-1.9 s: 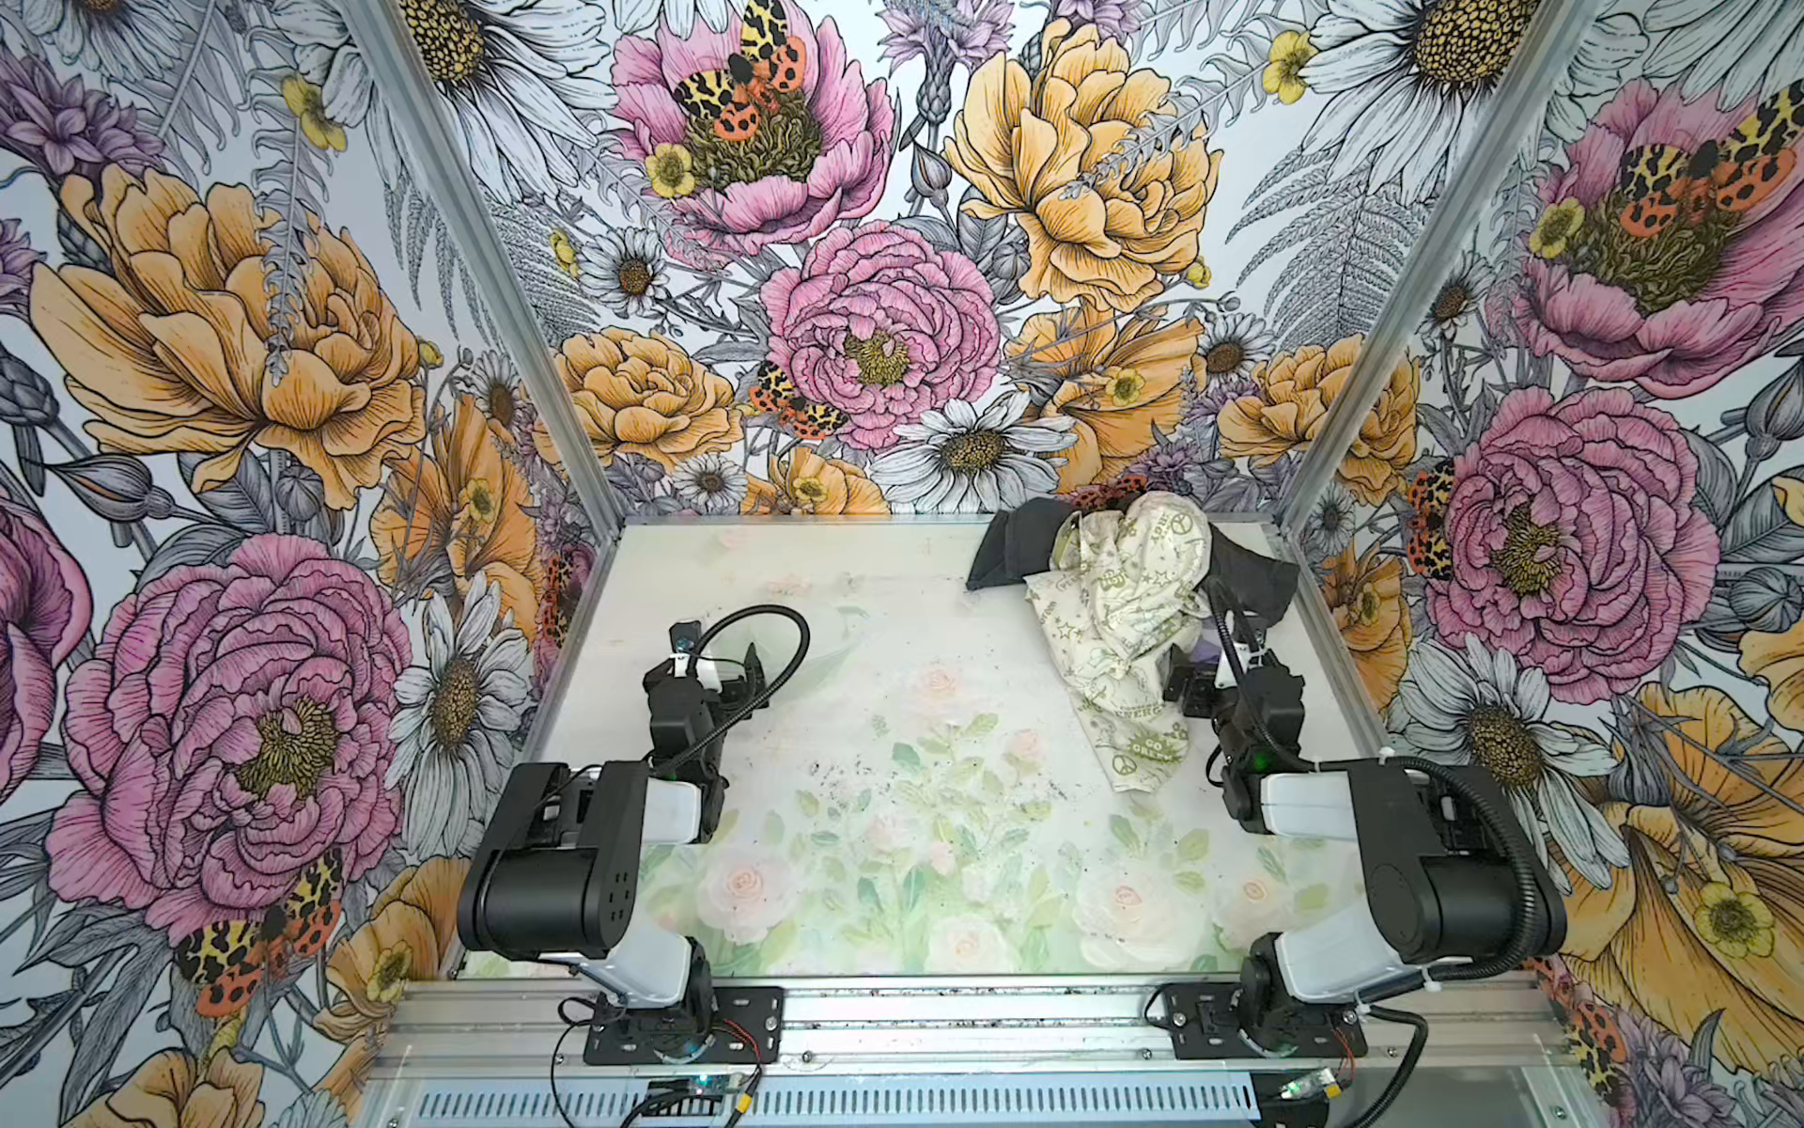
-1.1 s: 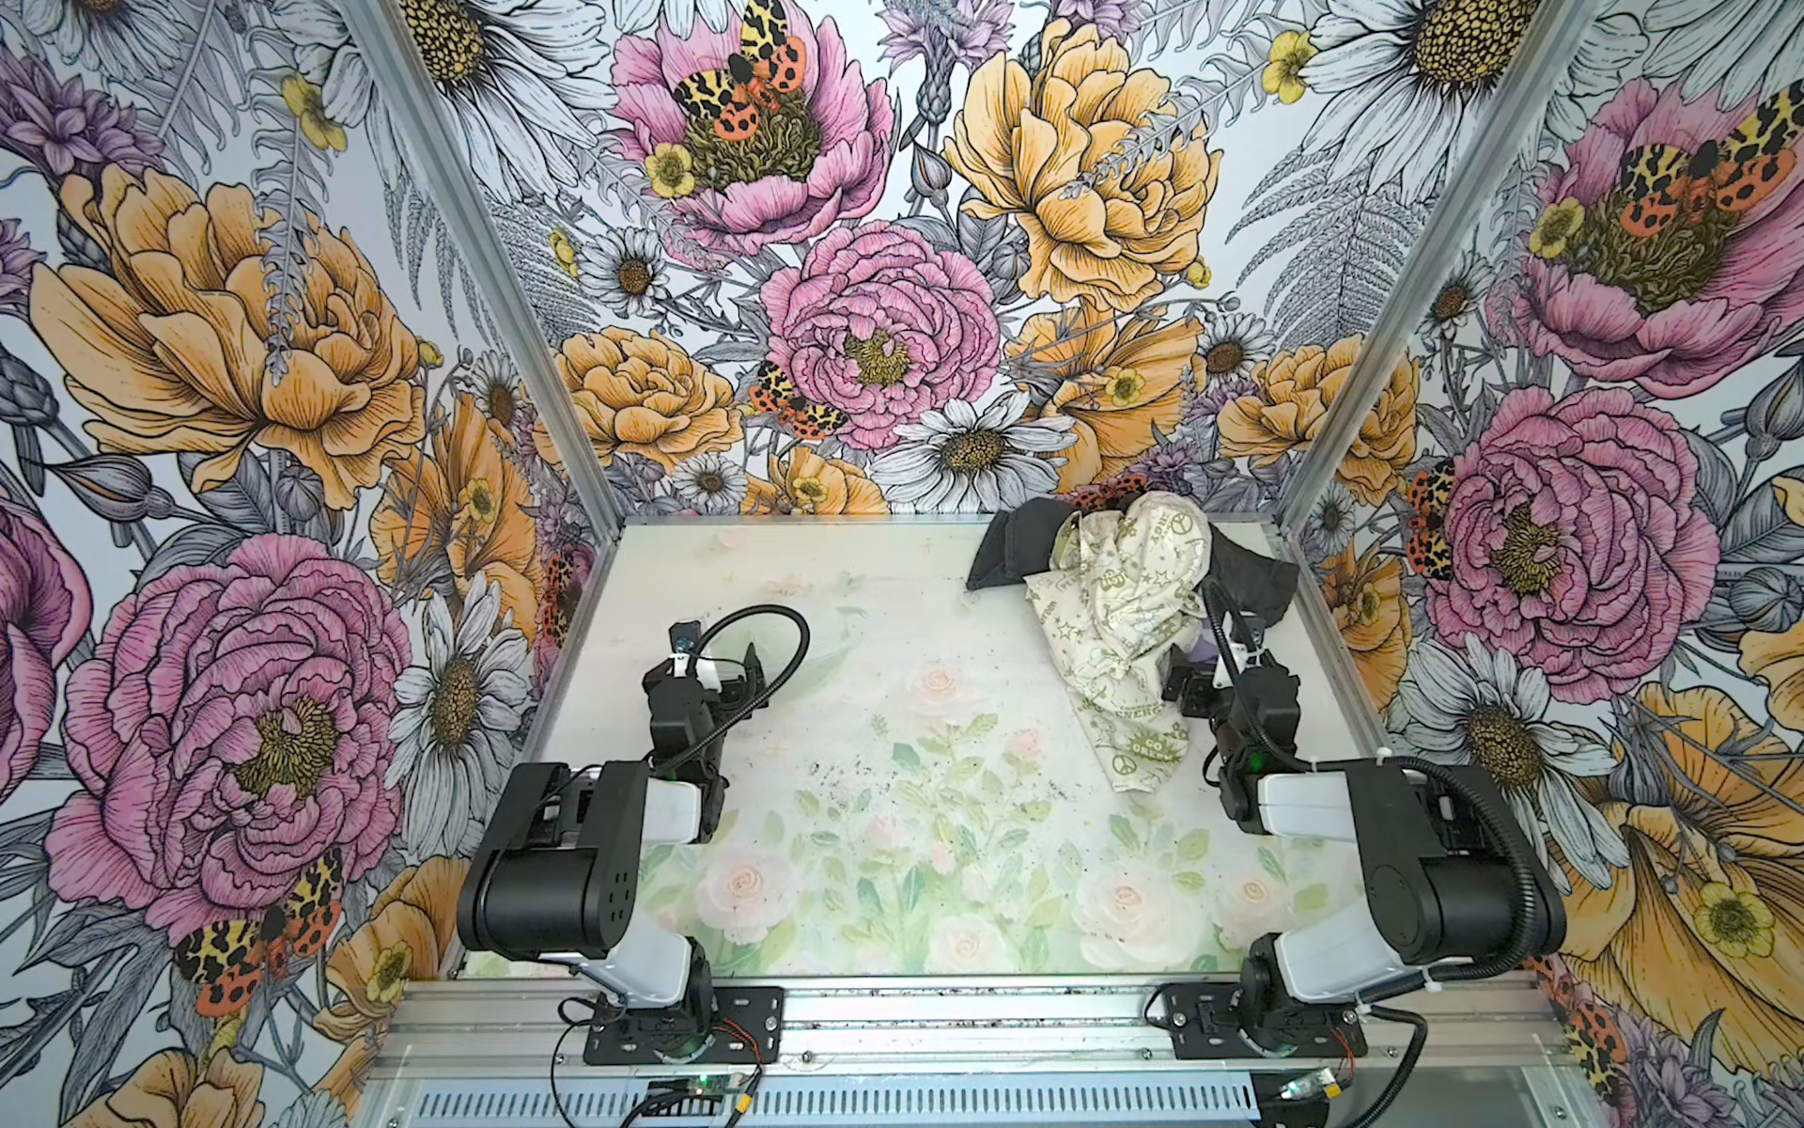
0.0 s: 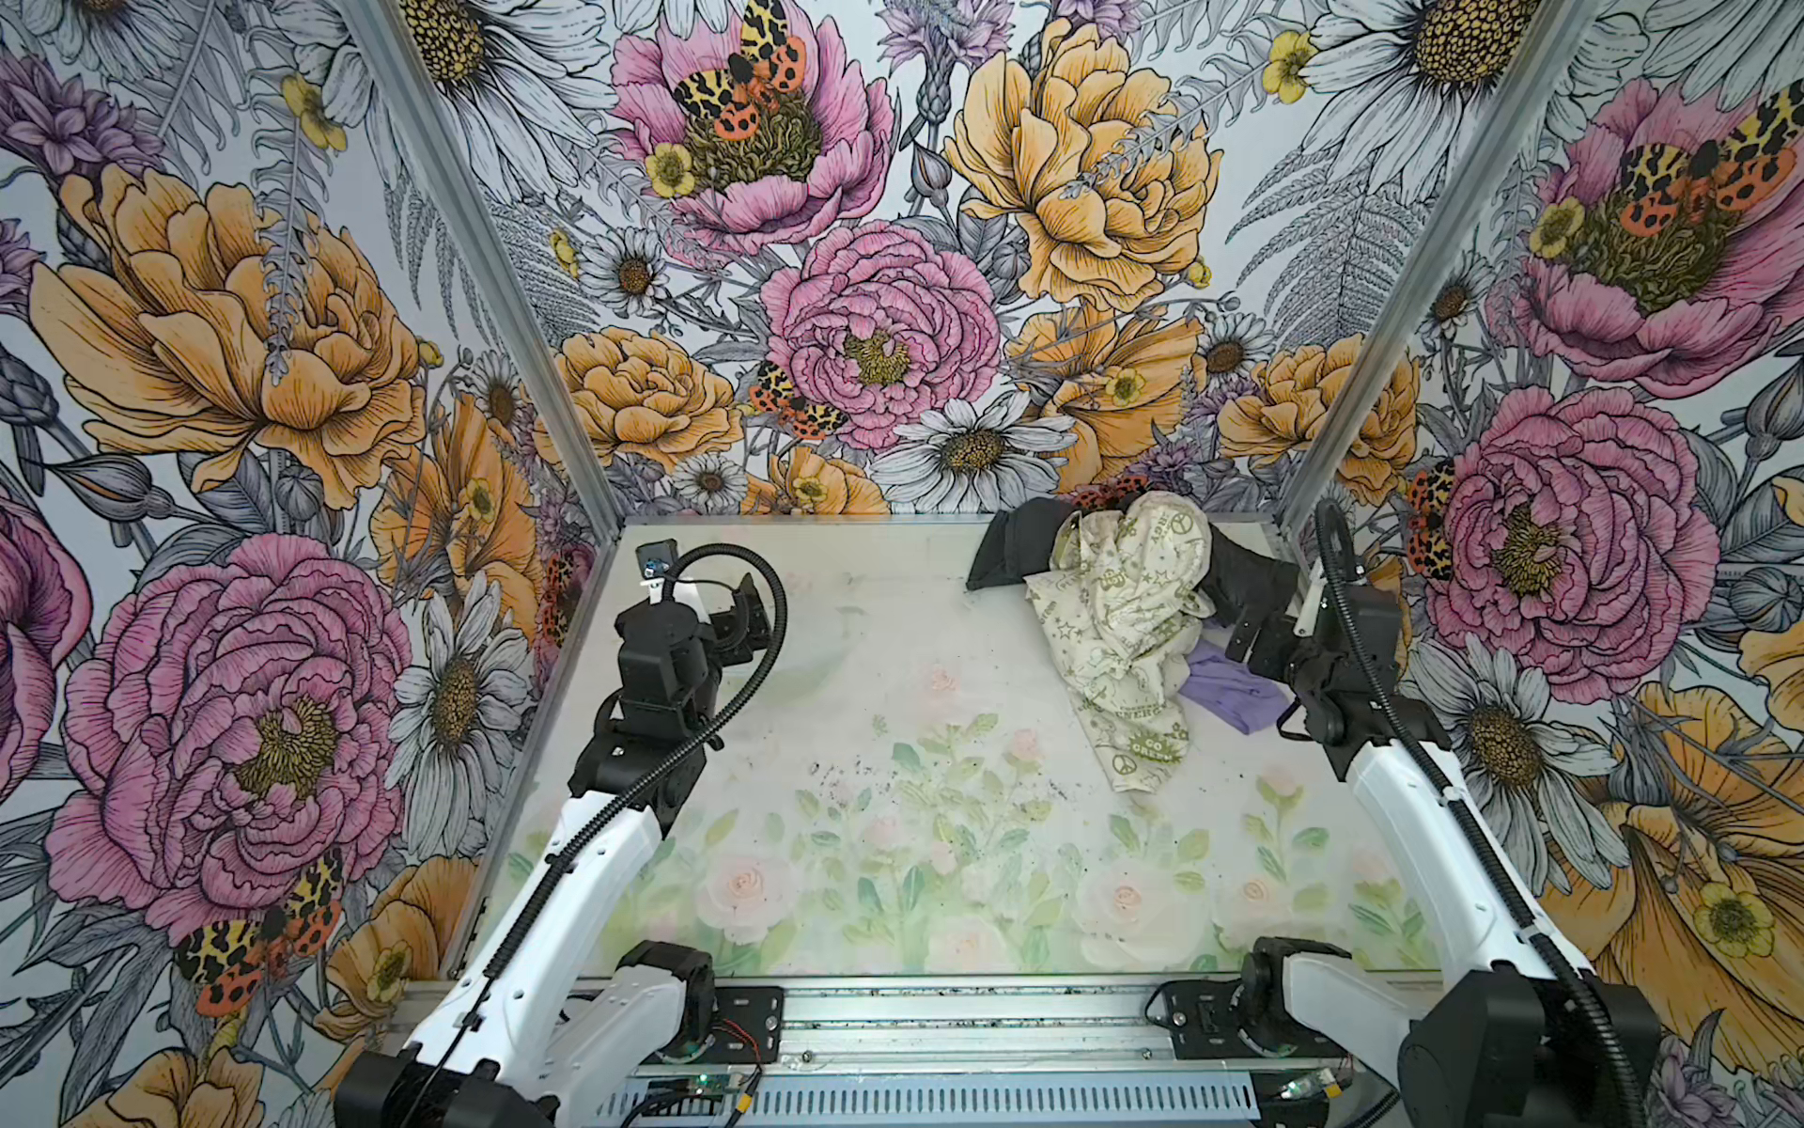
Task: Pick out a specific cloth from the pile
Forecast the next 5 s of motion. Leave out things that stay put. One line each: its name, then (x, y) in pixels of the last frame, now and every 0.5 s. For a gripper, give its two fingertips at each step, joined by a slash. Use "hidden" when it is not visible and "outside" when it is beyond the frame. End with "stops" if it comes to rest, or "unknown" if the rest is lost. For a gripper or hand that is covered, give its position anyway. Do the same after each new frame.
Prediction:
purple cloth: (1212, 671) (1212, 671) (1212, 671) (1212, 671) (1212, 671) (1212, 669) (1214, 660) (1219, 636) (1218, 598) (1217, 568) (1224, 540)
robot's left gripper: (666, 595)/(750, 580) (755, 656)/(830, 636) (769, 654)/(844, 637) (771, 638)/(842, 617) (782, 641)/(851, 620) (779, 636)/(847, 614) (790, 618)/(857, 604) (811, 611)/(876, 604) (834, 591)/(898, 589) (854, 586)/(918, 587) (862, 577)/(927, 580)
robot's right gripper: (1242, 618)/(1322, 641) (1239, 655)/(1309, 690) (1254, 698)/(1296, 735) (1251, 705)/(1279, 735) (1249, 708)/(1267, 729) (1256, 719)/(1258, 721) (1261, 661)/(1262, 662) (1264, 595)/(1265, 597) (1252, 533)/(1253, 534) (1257, 483)/(1258, 484) (1279, 440)/(1281, 441)

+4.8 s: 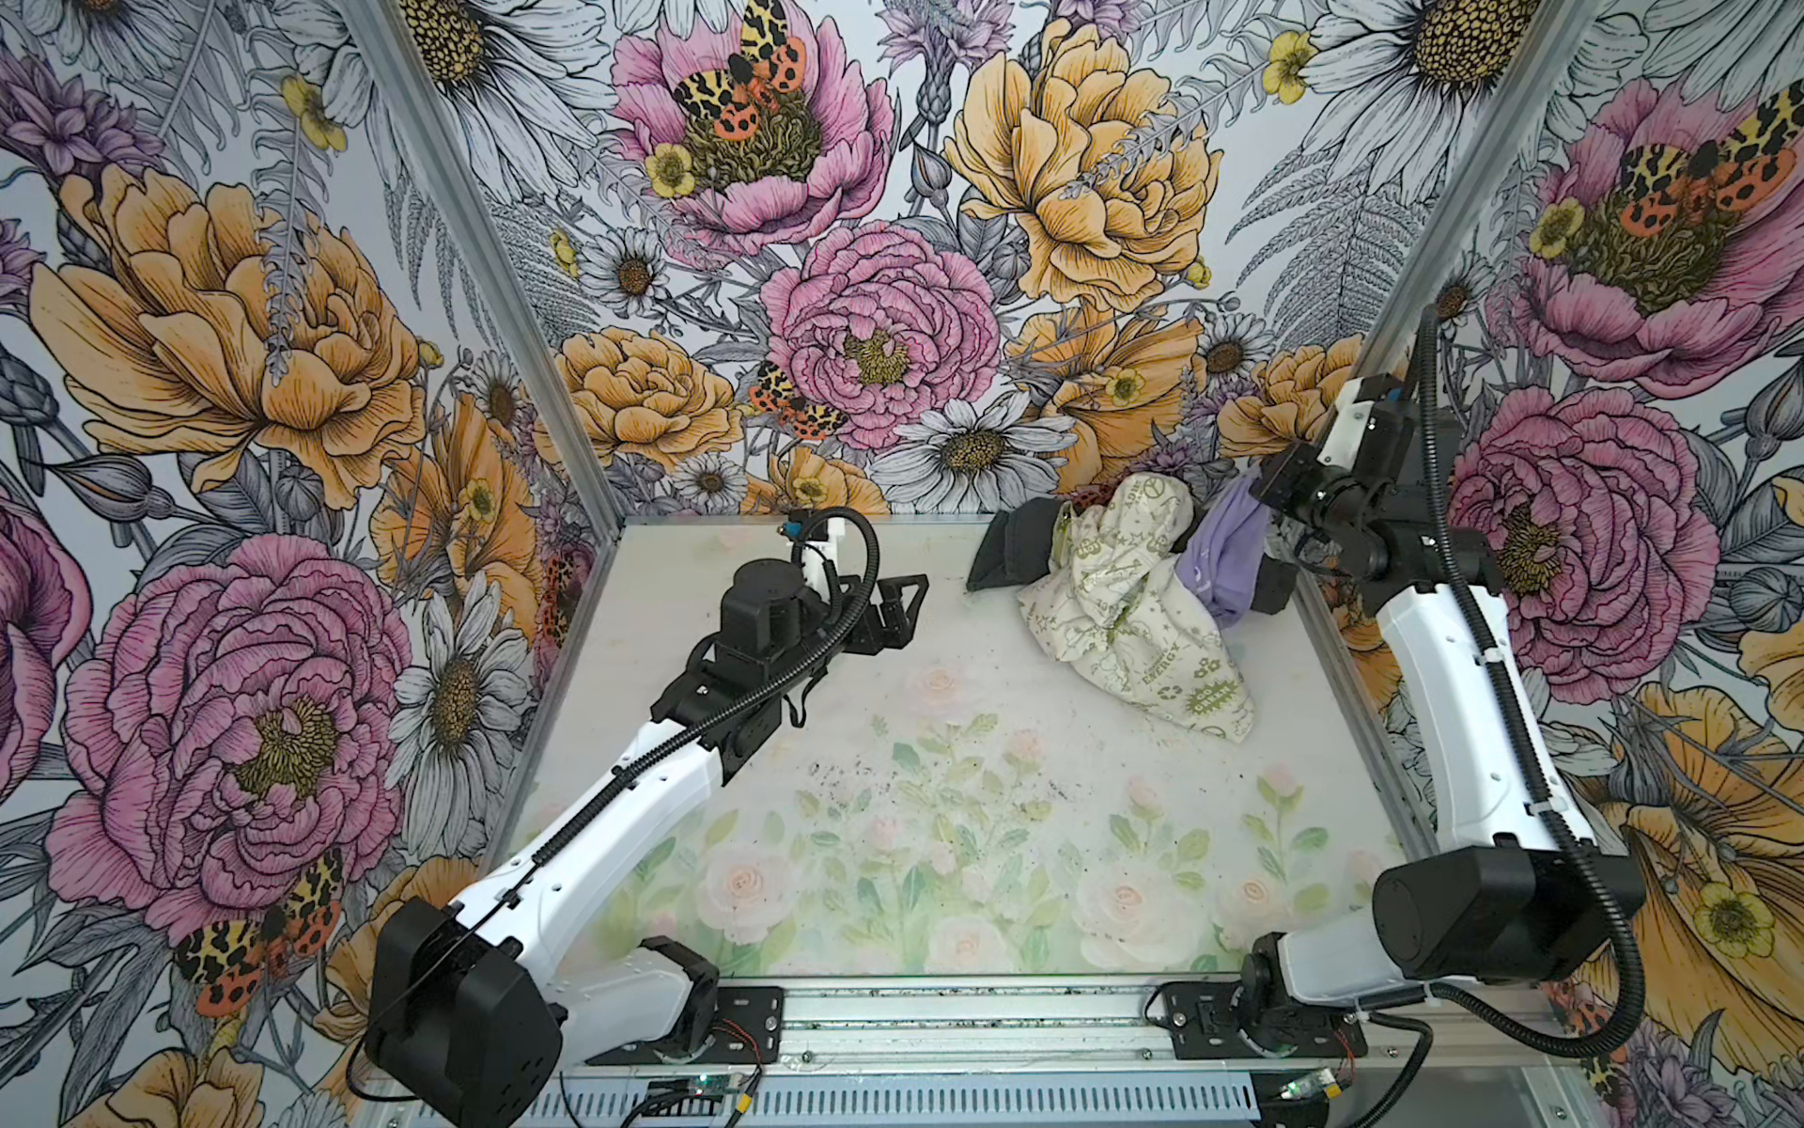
purple cloth: (1221, 553) (1232, 516) (1167, 541) (1111, 640) (1099, 671) (1101, 671) (1110, 671) (1113, 671) (1116, 670) (1121, 665) (1136, 642)
cream cloth with green print: (1130, 612) (1125, 620) (1113, 632) stops
robot's left gripper: (862, 580)/(926, 582) (864, 575)/(928, 579) (872, 559)/(934, 567) (893, 547)/(955, 561) (907, 541)/(968, 556) (1012, 566)/(1064, 600) (1079, 644)/(1115, 681) (1080, 651)/(1104, 675) (1093, 659)/(1095, 661) (1113, 608)/(1114, 609) (1143, 525)/(1145, 527)
robot's right gripper: (1270, 459)/(1272, 460) (1269, 401)/(1271, 402) (1146, 393)/(1148, 393) (1020, 546)/(1027, 546) (1056, 551)/(1098, 549) (1160, 561)/(1212, 571) (1214, 563)/(1273, 584) (1212, 552)/(1271, 574) (1209, 548)/(1267, 569) (1215, 548)/(1274, 569) (1225, 546)/(1286, 568)

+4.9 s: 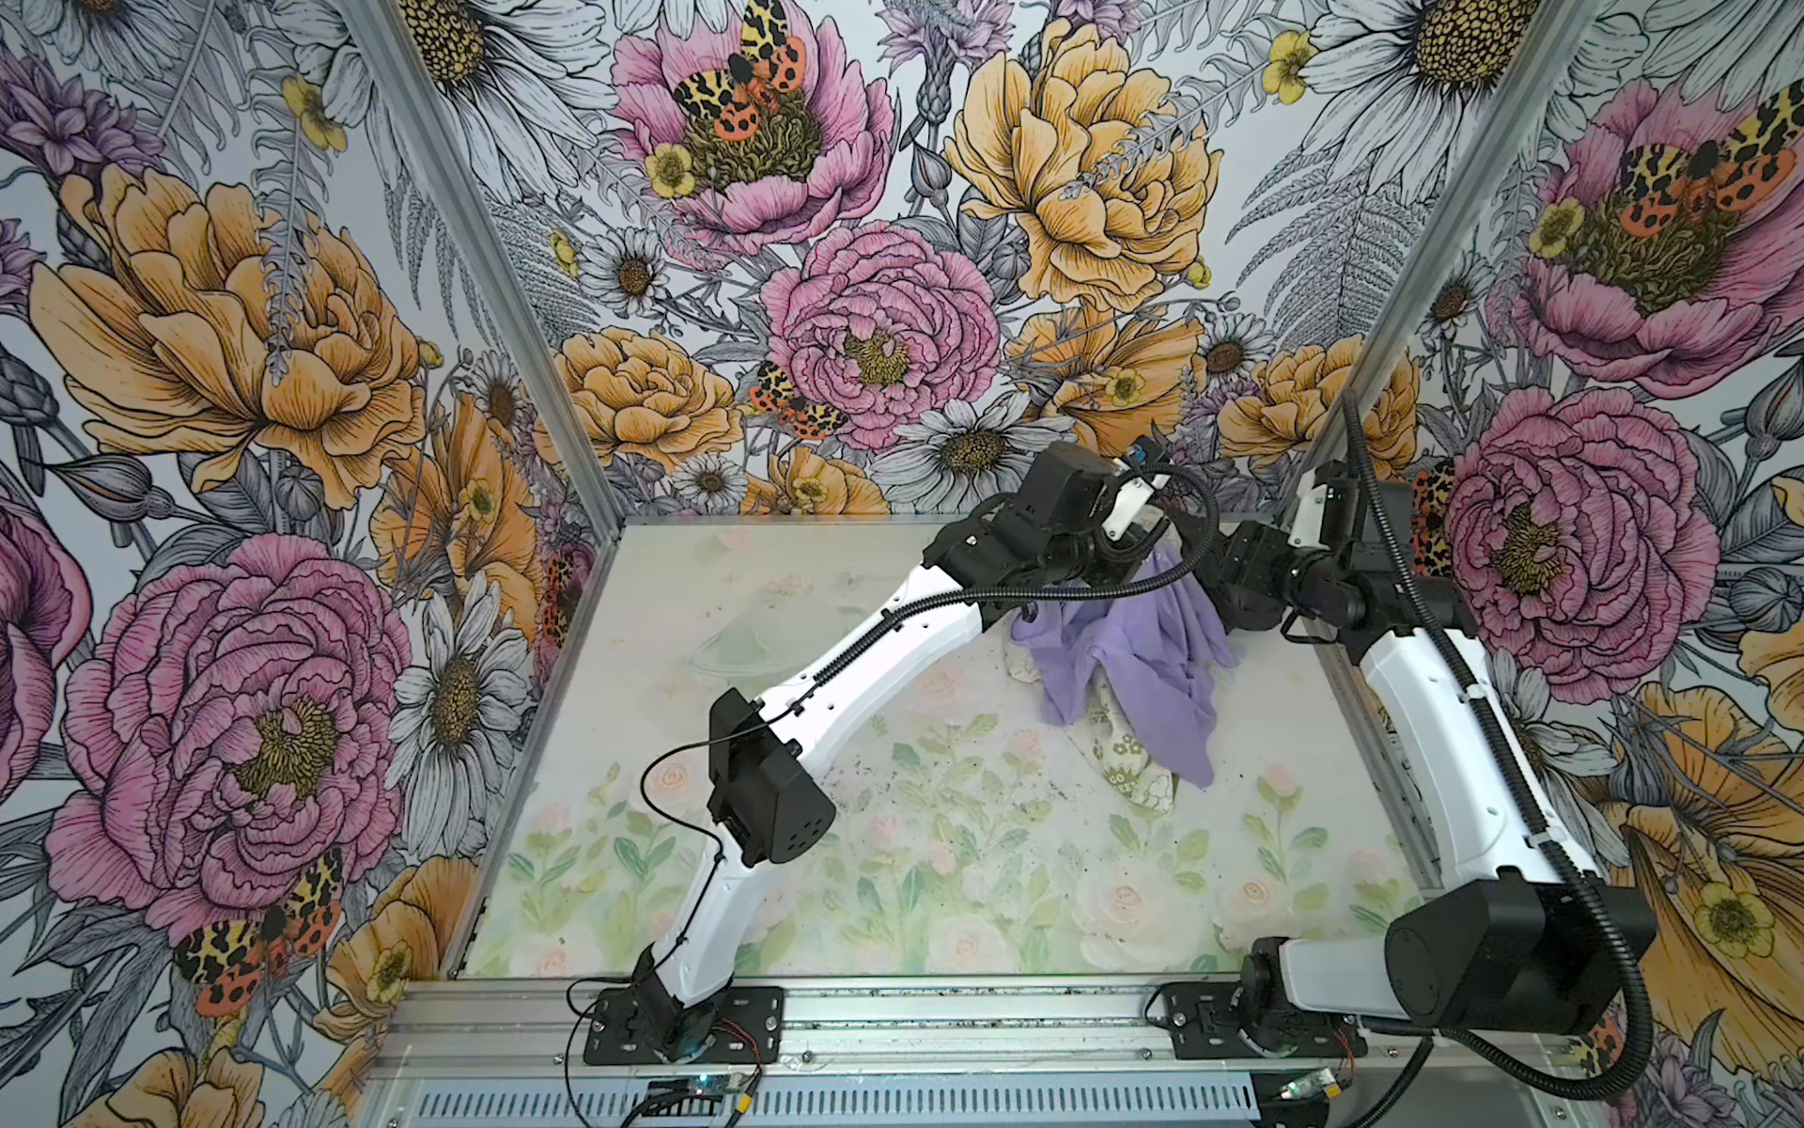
purple cloth: (1136, 646) (1133, 620) (1085, 601) (1063, 589) (1012, 582) (914, 568) (744, 572) (688, 604) (722, 641) (733, 649) (736, 649)
robot's left gripper: (1141, 533)/(1143, 535) (1135, 498)/(1137, 500) (1087, 444)/(1089, 446) (1041, 446)/(1043, 448) (981, 422)/(984, 424) (865, 414)/(868, 415) (698, 430)/(701, 431) (622, 457)/(625, 457) (699, 569)/(701, 568) (757, 633)/(758, 632) (754, 626)/(776, 615)
robot's right gripper: (1225, 546)/(1286, 568) (1224, 546)/(1287, 569) (1203, 547)/(1267, 565) (1139, 537)/(1198, 534) (1116, 537)/(1174, 528) (1098, 537)/(1154, 527) stops

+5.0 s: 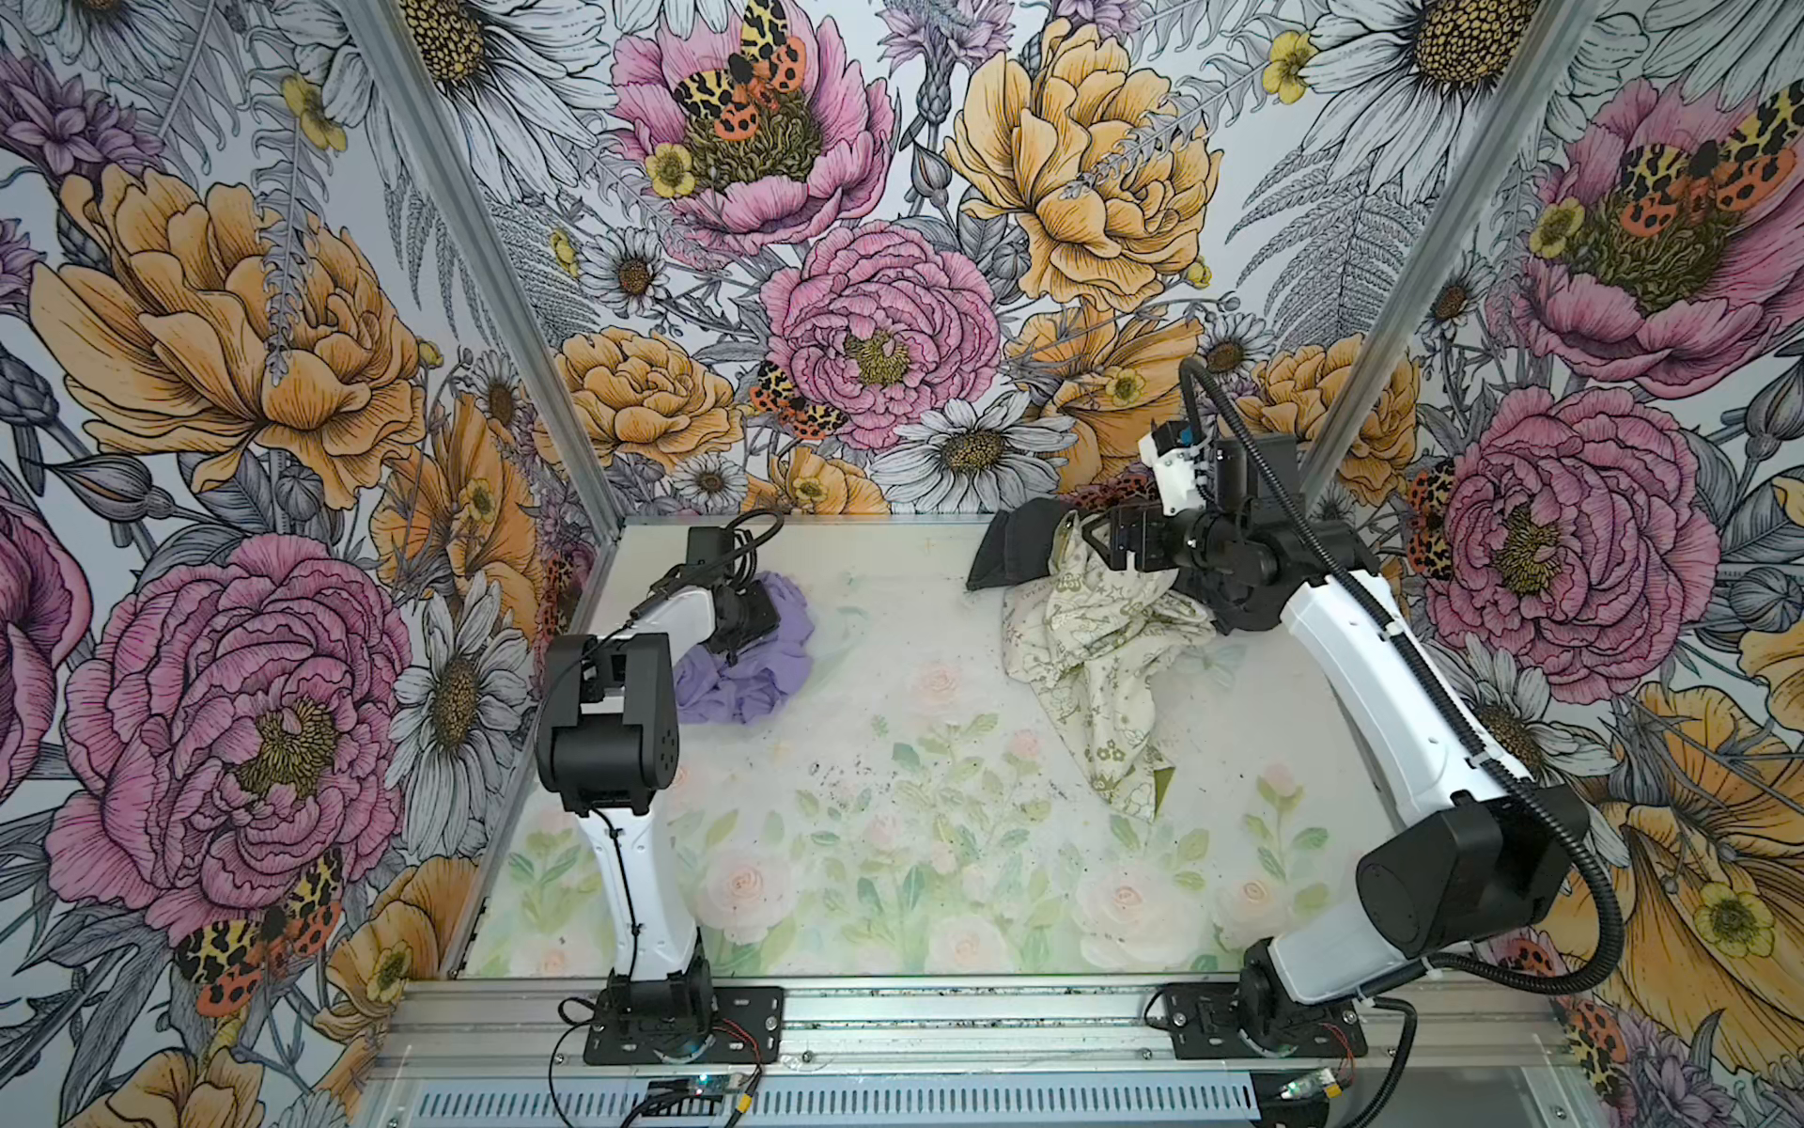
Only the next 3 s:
robot's left gripper: (755, 628)/(775, 618) (715, 536)/(770, 520) (665, 620)/(743, 602) (650, 673)/(723, 652) (657, 662)/(728, 645) stops
robot's right gripper: (1085, 532)/(1141, 525) (1091, 529)/(1151, 522) (1171, 578)/(1237, 588) (1191, 651)/(1263, 665) stops

